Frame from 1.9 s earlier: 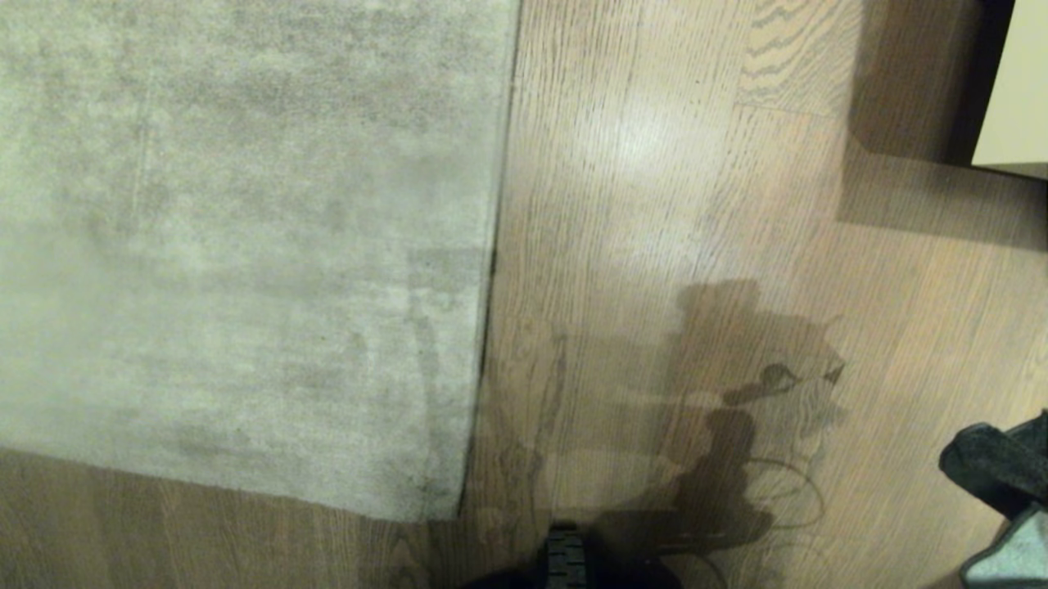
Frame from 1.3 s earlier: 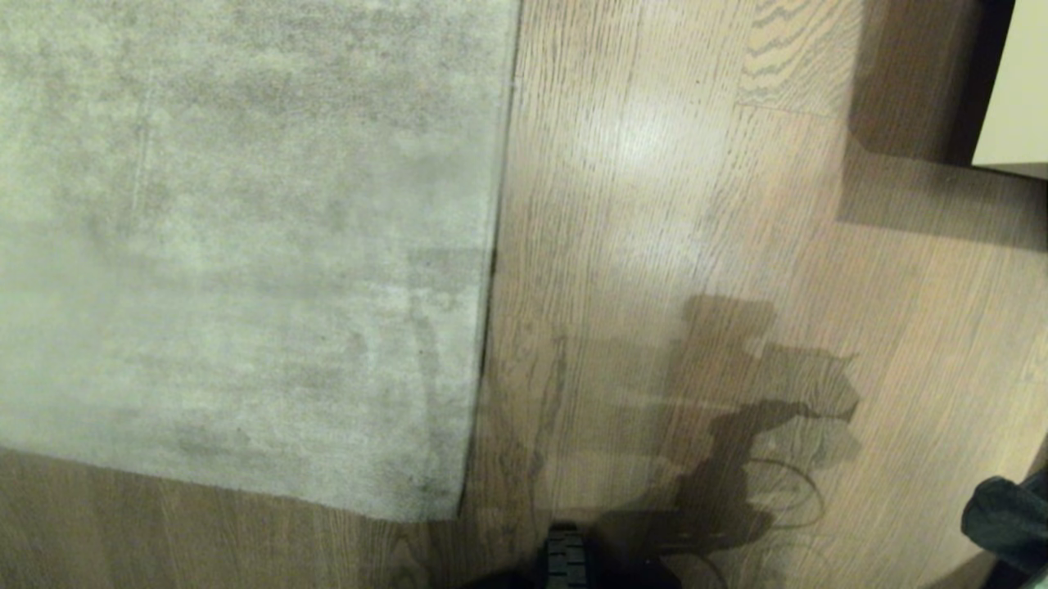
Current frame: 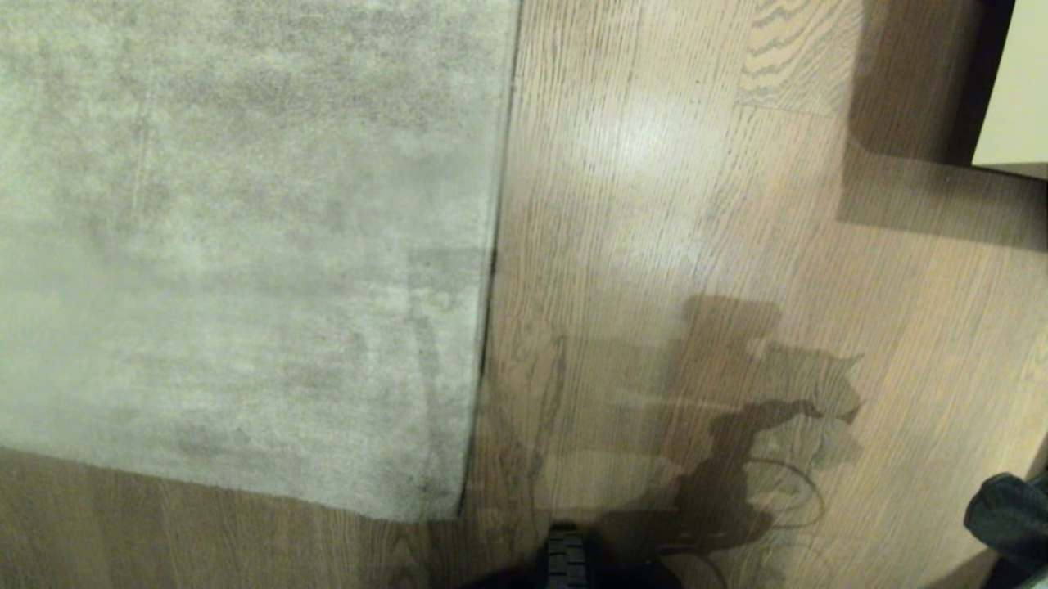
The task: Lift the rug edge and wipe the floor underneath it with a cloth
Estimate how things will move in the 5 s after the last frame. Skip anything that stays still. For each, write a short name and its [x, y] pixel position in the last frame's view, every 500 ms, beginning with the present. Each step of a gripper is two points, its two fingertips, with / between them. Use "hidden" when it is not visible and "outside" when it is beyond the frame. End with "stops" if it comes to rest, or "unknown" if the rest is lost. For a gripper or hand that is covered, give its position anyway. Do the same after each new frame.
dark gray and light blue cloth: [1032, 545] [1013, 542] [996, 539] [1002, 527] [1011, 515] stops

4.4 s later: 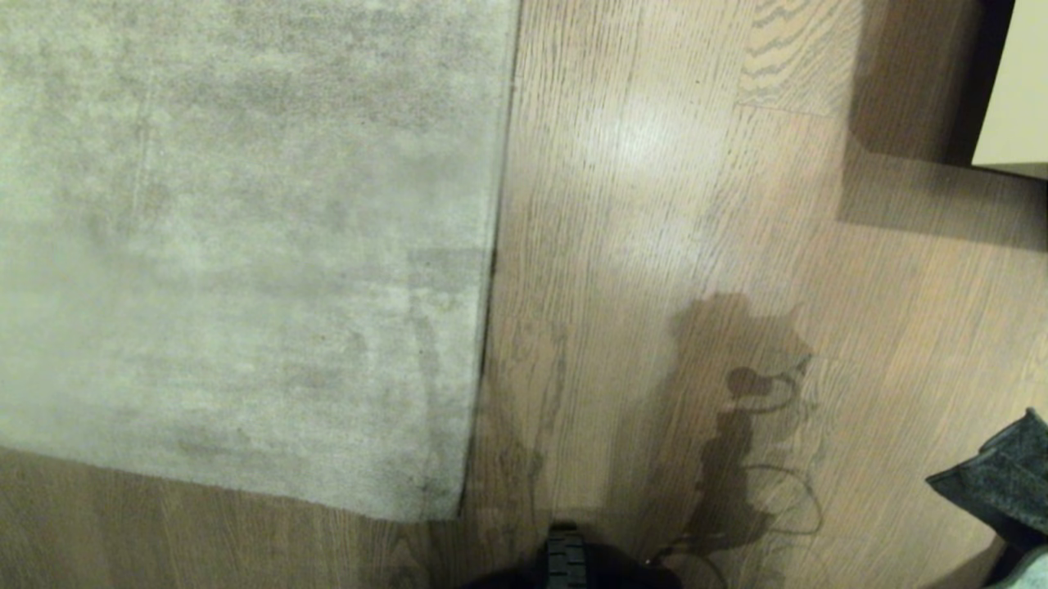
robot's left gripper: outside outside outside outside outside outside outside outside outside [31, 577]/[35, 577] [199, 531]/[201, 532]

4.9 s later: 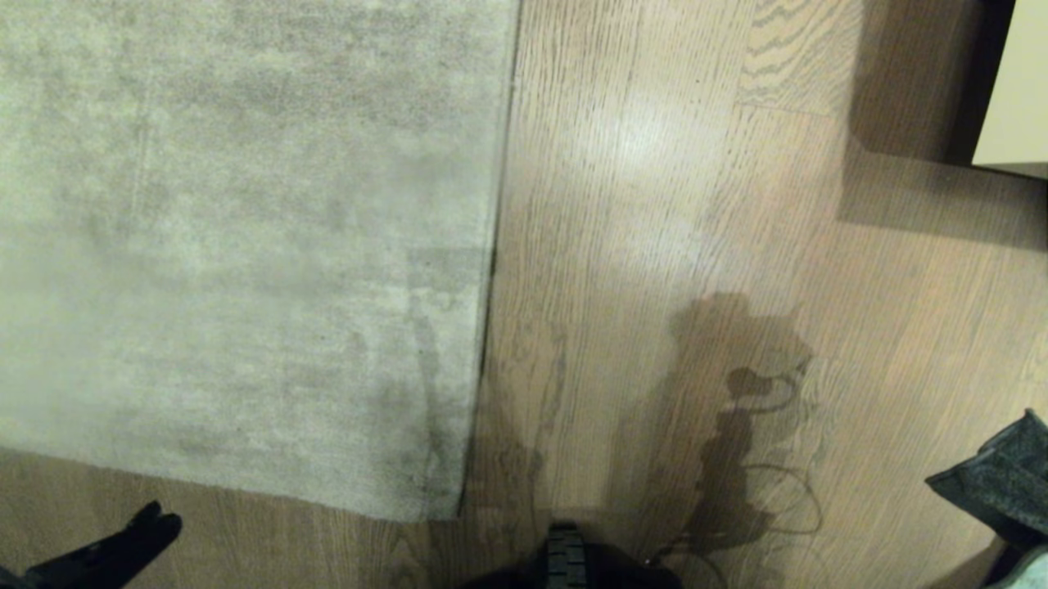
robot's left gripper: [178, 527]/[180, 527] [309, 493]/[311, 494] [413, 436]/[415, 436] [438, 431]/[479, 437] [450, 414]/[513, 421] [463, 396]/[532, 406] [477, 386]/[547, 402] [442, 393]/[513, 415] [423, 387]/[494, 409] [425, 364]/[492, 385] [418, 359]/[483, 383]

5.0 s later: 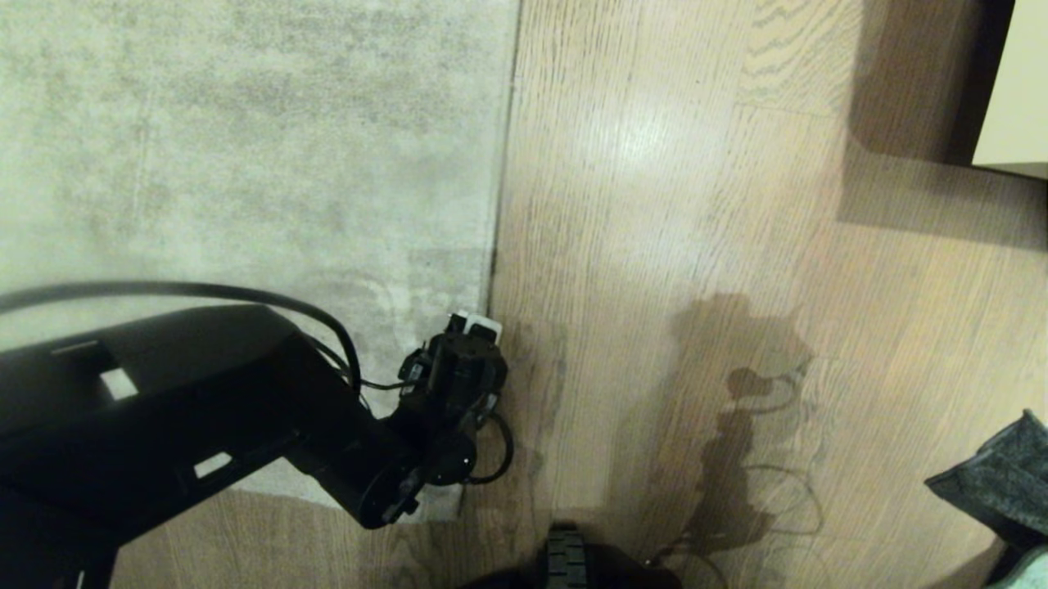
light gray rug: [249, 245] [249, 245] [247, 245] [239, 239] [232, 232] [224, 225] [221, 219] [223, 218] [226, 219] stops
robot's left gripper: [418, 359]/[483, 383] [403, 368]/[468, 395] [371, 383]/[437, 412] [354, 374]/[422, 406] [320, 354]/[396, 388] [247, 375]/[333, 411] [201, 407]/[295, 444] [196, 414]/[293, 449] [197, 424]/[294, 459] [200, 434]/[296, 471] [215, 450]/[308, 490]

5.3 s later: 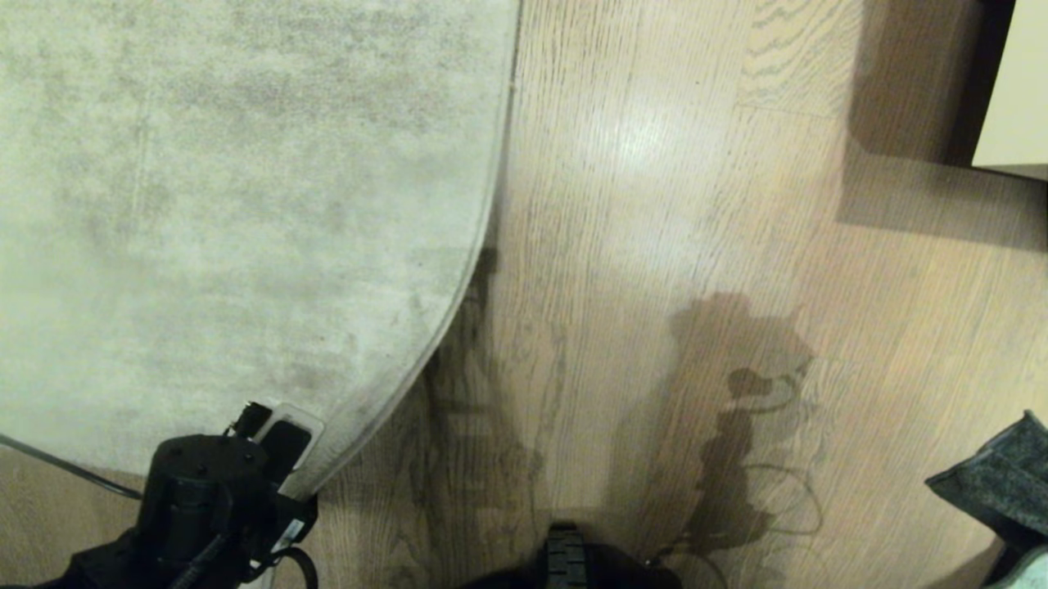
robot's left gripper: [216, 454]/[308, 495] [198, 490]/[297, 521] [201, 507]/[291, 531] [244, 523]/[251, 525] [243, 524]/[252, 526] [243, 523]/[252, 524] [252, 492]/[261, 493] [247, 459]/[256, 460] [251, 442]/[259, 444] [230, 411]/[239, 414] [193, 385]/[202, 387]

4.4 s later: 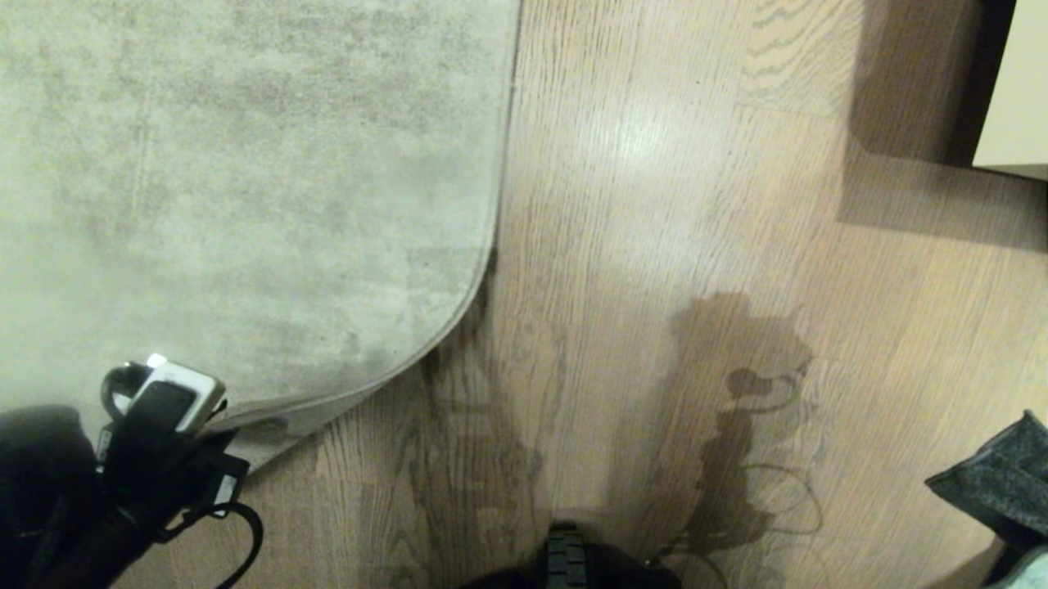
robot's left gripper: [236, 421]/[244, 423] [197, 387]/[206, 389] [153, 393]/[164, 395] [139, 399]/[150, 400] [132, 408]/[143, 409] [124, 404]/[135, 405] [121, 405]/[132, 406] [122, 410]/[133, 410] [116, 394]/[128, 394] [102, 392]/[114, 392] [101, 403]/[112, 403]

